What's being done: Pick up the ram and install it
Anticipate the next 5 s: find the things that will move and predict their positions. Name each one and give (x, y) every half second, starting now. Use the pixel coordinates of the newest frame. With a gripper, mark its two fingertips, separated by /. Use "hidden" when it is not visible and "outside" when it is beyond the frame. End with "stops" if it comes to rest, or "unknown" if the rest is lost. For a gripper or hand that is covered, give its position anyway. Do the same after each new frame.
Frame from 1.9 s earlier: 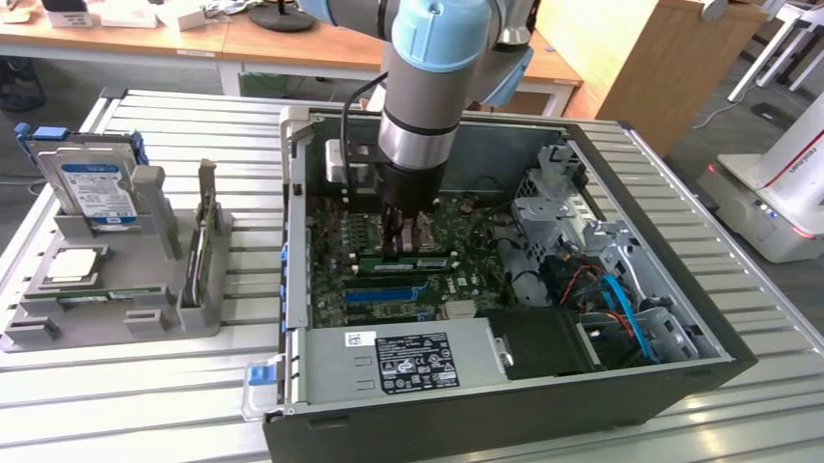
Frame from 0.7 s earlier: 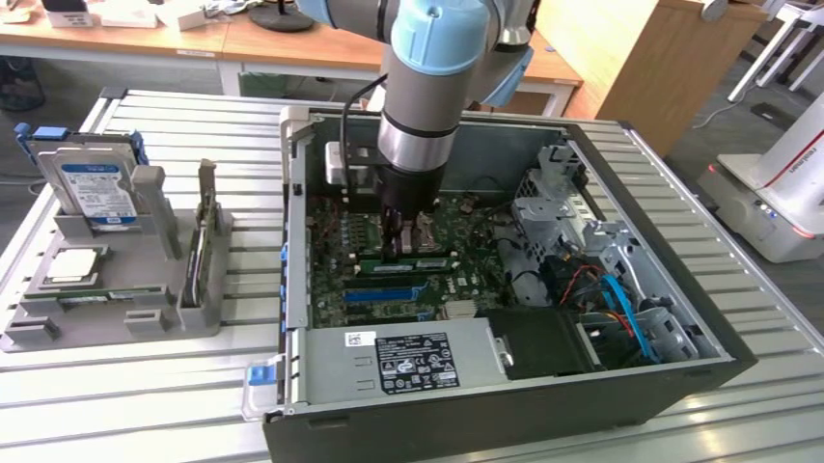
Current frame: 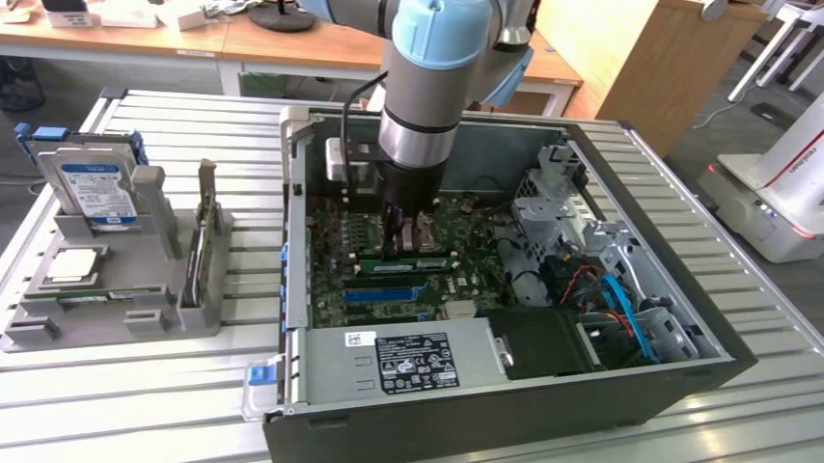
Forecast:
black robot gripper: (390, 260)/(390, 256) (391, 254)/(391, 250) (392, 249)/(392, 245) (395, 248)/(395, 244) (399, 248)/(399, 244) (414, 246)/(414, 242) (421, 245)/(421, 242) (424, 245)/(424, 241) stops

